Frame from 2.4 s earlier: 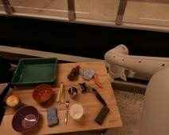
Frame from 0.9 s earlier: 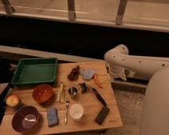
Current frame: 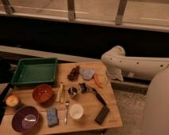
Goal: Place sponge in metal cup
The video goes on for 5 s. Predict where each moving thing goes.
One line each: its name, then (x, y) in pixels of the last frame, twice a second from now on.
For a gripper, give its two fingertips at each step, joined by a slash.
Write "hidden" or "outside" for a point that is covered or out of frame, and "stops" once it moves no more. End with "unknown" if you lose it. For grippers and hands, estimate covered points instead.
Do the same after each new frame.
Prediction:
robot's right gripper: (106, 85)/(121, 80) (88, 87)/(103, 81) (78, 90)/(92, 83) (77, 92)/(90, 84) (65, 102)/(79, 91) (55, 109)/(68, 97) (50, 115)/(62, 101) (48, 117)/(60, 103) (44, 120)/(57, 107) (46, 117)/(60, 105) (46, 117)/(60, 106)

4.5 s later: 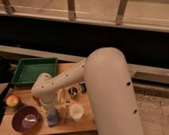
blue sponge: (53, 117) (53, 117) (54, 117) (54, 116) (56, 111) (59, 102) (65, 92) (65, 90) (67, 85) (71, 86) (72, 87)
robot's right gripper: (46, 117)/(60, 105) (46, 117)/(60, 106) (47, 118)/(58, 108) (51, 113)/(54, 111) (53, 109)/(54, 108) (58, 98)/(59, 98) (63, 88)/(64, 87) (64, 86)/(64, 86) (65, 82)/(66, 81) (69, 83)/(71, 82) (66, 87)/(76, 81)

